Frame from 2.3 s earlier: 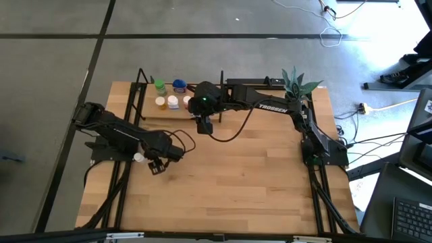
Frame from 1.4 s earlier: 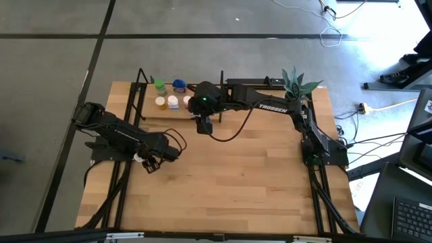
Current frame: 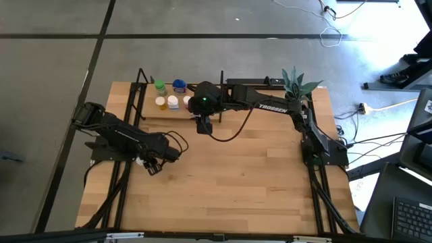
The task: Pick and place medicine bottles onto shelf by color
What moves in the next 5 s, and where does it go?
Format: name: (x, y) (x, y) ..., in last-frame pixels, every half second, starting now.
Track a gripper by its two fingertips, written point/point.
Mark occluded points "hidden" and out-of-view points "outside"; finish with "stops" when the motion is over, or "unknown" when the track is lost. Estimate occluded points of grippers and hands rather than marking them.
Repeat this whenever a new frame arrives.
robot's left gripper: (137, 155)/(141, 162) (139, 156)/(142, 161) (142, 154)/(144, 159) (151, 151)/(153, 156) (150, 149)/(153, 154) (147, 153)/(149, 158) (143, 158)/(143, 164) (139, 159)/(138, 165) (140, 159)/(140, 165) stops
robot's right gripper: (191, 119)/(191, 108) (191, 119)/(192, 108) (193, 120)/(193, 109) (206, 131)/(204, 120) (222, 147)/(218, 137) (234, 149)/(228, 139) (220, 148)/(217, 137) (216, 150)/(213, 138) stops

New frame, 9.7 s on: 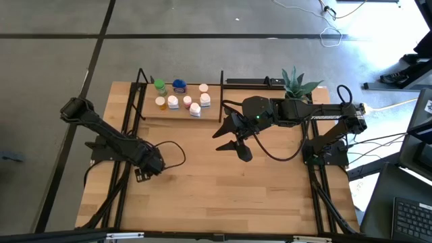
small white medicine bottle: hidden hidden hidden hidden hidden (156, 125) (154, 119) (152, 110) stops
robot's left gripper: (138, 156)/(140, 167) (138, 158)/(140, 166) (140, 159)/(142, 166) (149, 153)/(152, 159) (153, 138)/(158, 143) (155, 126)/(161, 129) (150, 118)/(157, 118) (149, 109)/(156, 109) stops
robot's right gripper: (216, 150)/(213, 138) (216, 150)/(213, 138) (216, 150)/(213, 138) (216, 150)/(213, 138) (216, 150)/(213, 138) (216, 150)/(213, 138) (216, 150)/(213, 138) (216, 150)/(213, 138) (216, 150)/(213, 138) (213, 138)/(212, 126) (217, 114)/(221, 103)

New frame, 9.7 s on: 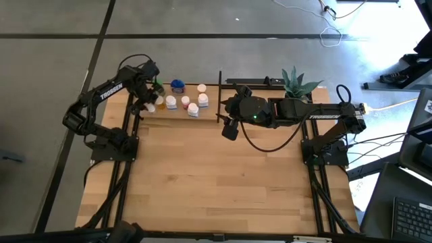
robot's left gripper: (149, 109)/(153, 105) (150, 109)/(155, 105) (152, 109)/(157, 105) (151, 110)/(156, 106) (151, 110)/(156, 105) (151, 111)/(156, 106) (151, 111)/(155, 106) (149, 112)/(156, 104) (147, 109)/(154, 101) (150, 101)/(158, 94) (167, 98)/(175, 98)

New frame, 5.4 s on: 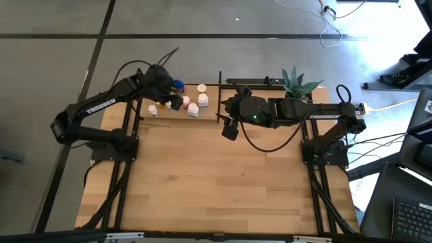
robot's left gripper: (176, 98)/(183, 101) (179, 94)/(185, 102) (180, 94)/(184, 103) (184, 95)/(187, 105) (185, 95)/(188, 104) (185, 97)/(187, 106) (181, 97)/(183, 104) (181, 98)/(184, 105) (181, 98)/(184, 105) (182, 98)/(184, 105) (182, 91)/(185, 101)

